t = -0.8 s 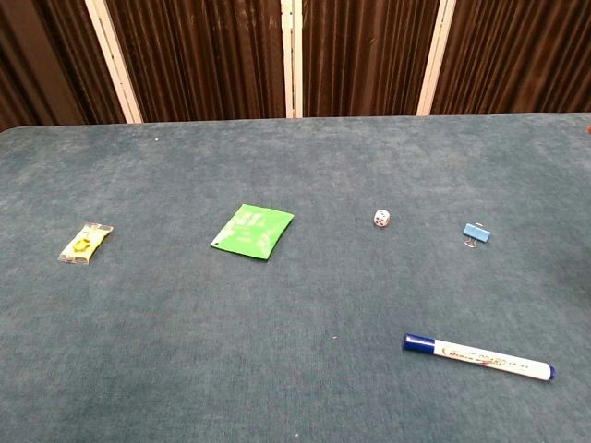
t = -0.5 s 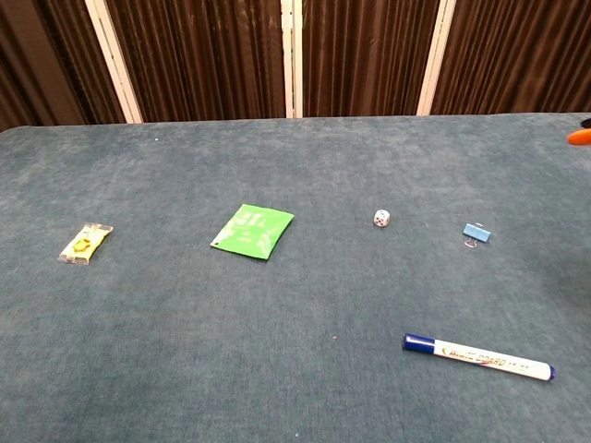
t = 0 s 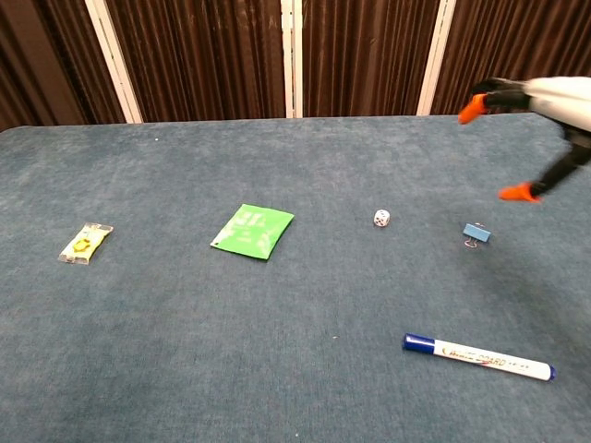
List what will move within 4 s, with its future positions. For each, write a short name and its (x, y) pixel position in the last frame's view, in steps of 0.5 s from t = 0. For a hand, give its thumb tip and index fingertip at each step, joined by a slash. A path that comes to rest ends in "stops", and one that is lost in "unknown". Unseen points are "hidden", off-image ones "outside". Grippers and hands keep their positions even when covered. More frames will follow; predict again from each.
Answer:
small white die: (381, 218) (381, 218) (381, 218) (381, 218) (382, 218) (377, 205) (403, 165) (379, 199) (320, 272)
robot hand with orange fingertips: (501, 194)/(461, 120) (408, 206)/(388, 157) (394, 220)/(382, 184) (388, 228)/(381, 203) (386, 227)/(380, 210) (380, 212)/(375, 198) (406, 173)/(400, 158) (456, 160)/(443, 135) (497, 171)/(476, 132)

